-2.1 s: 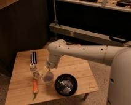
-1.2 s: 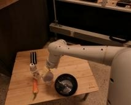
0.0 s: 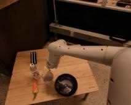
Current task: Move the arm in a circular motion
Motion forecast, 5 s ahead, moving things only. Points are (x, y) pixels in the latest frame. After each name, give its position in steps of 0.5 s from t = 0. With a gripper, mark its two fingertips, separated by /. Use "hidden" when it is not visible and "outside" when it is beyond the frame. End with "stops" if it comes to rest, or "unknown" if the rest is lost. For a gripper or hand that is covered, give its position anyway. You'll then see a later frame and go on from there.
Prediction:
robot's right gripper: (43, 76)/(54, 68) (42, 73)/(53, 65) (46, 58)/(57, 50) (59, 52)/(69, 46) (71, 58)/(83, 52) (68, 72)/(81, 64) (51, 77)/(63, 66) (37, 70)/(47, 58) (38, 57)/(48, 46) (48, 52)/(58, 44) (62, 56)/(73, 48)

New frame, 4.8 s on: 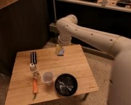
robot's right gripper: (57, 54)/(67, 45) (68, 63)/(79, 55) (67, 75)/(78, 65) (51, 79)/(60, 66) (35, 76)/(43, 62) (33, 65)/(40, 53) (45, 56)/(53, 46) (60, 56)/(69, 48) (69, 65)/(79, 56) (62, 76)/(71, 65) (45, 77)/(52, 64)

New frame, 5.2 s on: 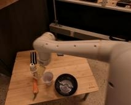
robot's right gripper: (39, 75)/(46, 62) (32, 64)/(39, 52) (38, 56)/(46, 46) (50, 57)/(60, 48) (63, 63)/(74, 54) (66, 73)/(77, 62) (53, 79)/(62, 66) (37, 75)/(44, 60) (36, 62)/(43, 50) (48, 53)/(56, 44) (62, 55)/(72, 48)

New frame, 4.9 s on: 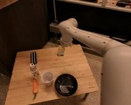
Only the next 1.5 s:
robot's right gripper: (60, 54)/(69, 47) (71, 61)/(82, 54) (68, 75)/(80, 66) (54, 84)/(66, 72)

